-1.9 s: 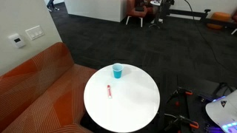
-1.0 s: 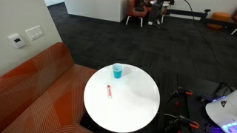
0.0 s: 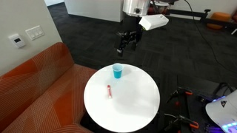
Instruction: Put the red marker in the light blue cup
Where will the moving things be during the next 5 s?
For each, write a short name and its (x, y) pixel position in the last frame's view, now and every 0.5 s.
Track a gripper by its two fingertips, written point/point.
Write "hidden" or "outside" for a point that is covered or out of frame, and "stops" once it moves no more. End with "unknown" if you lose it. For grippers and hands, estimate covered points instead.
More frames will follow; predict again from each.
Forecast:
gripper: (132, 50)/(120, 55) (132, 51)/(120, 56) (131, 64)/(117, 69) (127, 77)/(114, 81) (122, 91)/(109, 95) (121, 95)/(107, 97) (119, 91)/(107, 92) (116, 88)/(105, 89) (112, 89)/(101, 90) (112, 90)/(102, 92) (109, 91)/(105, 92)

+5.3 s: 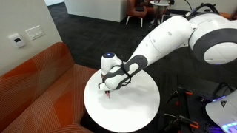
red and white marker: (107, 93) (106, 95) (104, 98) (110, 90) (114, 85) hidden hidden (126, 59) hidden hidden hidden
gripper: (108, 92)/(106, 92) (105, 93)/(103, 93) (105, 97)/(102, 97) (111, 89)/(108, 90) (116, 83)/(113, 83) (118, 79)/(115, 79) (124, 63)/(121, 62) (130, 56)/(128, 55) (133, 54)/(132, 53) (128, 54)/(126, 53) (123, 56)/(121, 55)

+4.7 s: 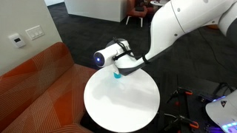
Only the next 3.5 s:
gripper: (125, 54)/(123, 53) (122, 58)/(120, 57) (122, 62)/(120, 61) (122, 64)/(120, 63) (122, 65)/(119, 63) (122, 65)/(114, 61) (121, 62)/(112, 57) (125, 60)/(116, 54)

